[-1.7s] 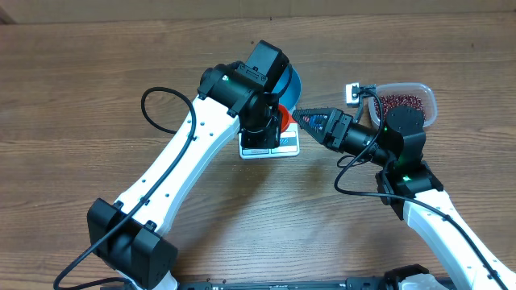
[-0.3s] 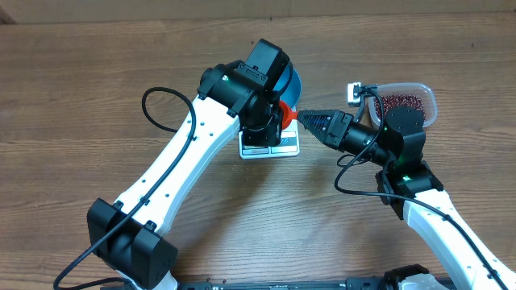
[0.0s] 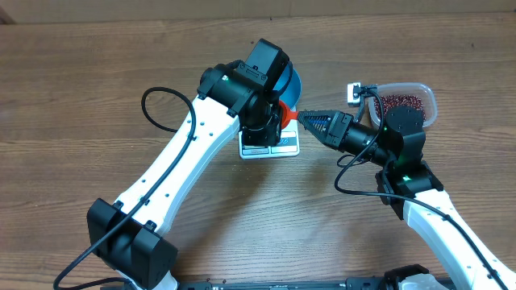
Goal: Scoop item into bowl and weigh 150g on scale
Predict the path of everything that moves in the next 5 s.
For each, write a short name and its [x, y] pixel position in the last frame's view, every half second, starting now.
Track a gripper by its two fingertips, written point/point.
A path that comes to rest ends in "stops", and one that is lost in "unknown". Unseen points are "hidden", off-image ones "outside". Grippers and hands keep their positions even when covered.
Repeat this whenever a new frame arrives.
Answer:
red measuring scoop: [284, 115] [284, 120] [296, 123] [316, 127] [334, 130] stops
robot's left gripper: [275, 132]/[275, 128] [273, 151]/[275, 109] [258, 148]/[276, 108] [238, 137]/[271, 108] [247, 120]/[248, 120] [256, 118]/[257, 118] [267, 114]/[267, 114] [267, 132]/[267, 132] [277, 132]/[277, 132] [278, 136]/[278, 136] [277, 140]/[277, 140]
robot's right gripper: [300, 116]/[300, 116] [302, 121]/[302, 121] [305, 124]/[305, 124] [327, 130]/[327, 130] [349, 134]/[349, 134] stops

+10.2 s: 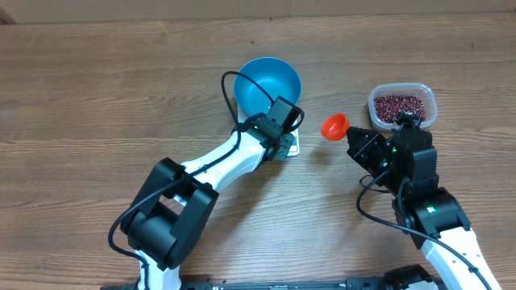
robot's left gripper: [273, 138]/[273, 138] [273, 139]/[273, 139] [275, 140]/[275, 140] [275, 140]/[275, 140] [268, 141]/[269, 142] [229, 129]/[269, 144] [224, 125]/[267, 141] stops

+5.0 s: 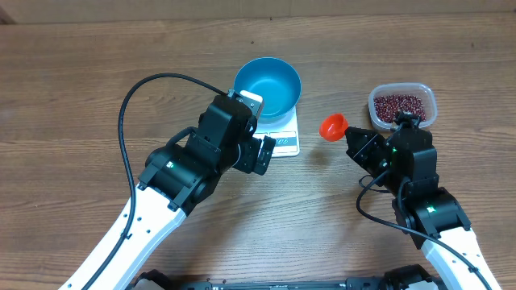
red measuring scoop: [335, 128] [335, 128] hidden hidden hidden hidden [412, 116] [412, 113] [411, 110] [405, 110] [402, 109]
robot's right gripper: [349, 133]/[349, 133] [349, 133]/[349, 133] [349, 134]/[349, 134] [367, 120]/[367, 120] [422, 98]/[422, 98] [423, 100]/[423, 100] [413, 104]/[413, 104] [411, 105]/[411, 105] [413, 109]/[413, 109] [407, 108]/[407, 108] [401, 106]/[401, 106]

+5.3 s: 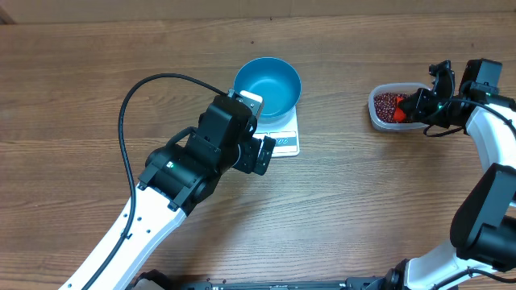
red measuring scoop: [400, 109] [400, 109] [400, 109] [401, 110] [403, 110] [404, 108] [402, 103] [407, 98] [408, 96] [383, 96] [352, 97]
robot's right gripper: [401, 106]/[401, 106] [412, 109]/[412, 109] [413, 111]/[413, 111] [415, 112]/[415, 112] [417, 112]/[417, 112] [425, 109]/[425, 109] [424, 107]/[424, 107] [430, 104]/[430, 104] [432, 102]/[431, 102] [422, 99]/[422, 99] [376, 98]/[376, 98]

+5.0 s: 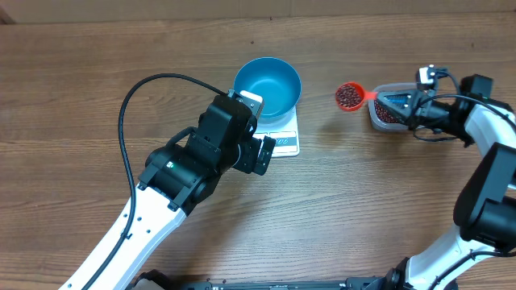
red measuring scoop: [352, 97] [321, 106] [302, 111] [299, 107] [289, 97] [276, 92] [279, 84] [280, 81] [280, 75] [276, 72] [270, 79]
robot's right gripper: [376, 98]/[376, 98] [337, 105]/[337, 105] [327, 108]/[327, 108] [327, 104]/[327, 104] [312, 93]/[312, 93] [296, 87]/[296, 87] [298, 82]/[298, 82] [298, 82]/[298, 82] [298, 79]/[298, 79] [295, 76]/[295, 76] [291, 93]/[291, 93]

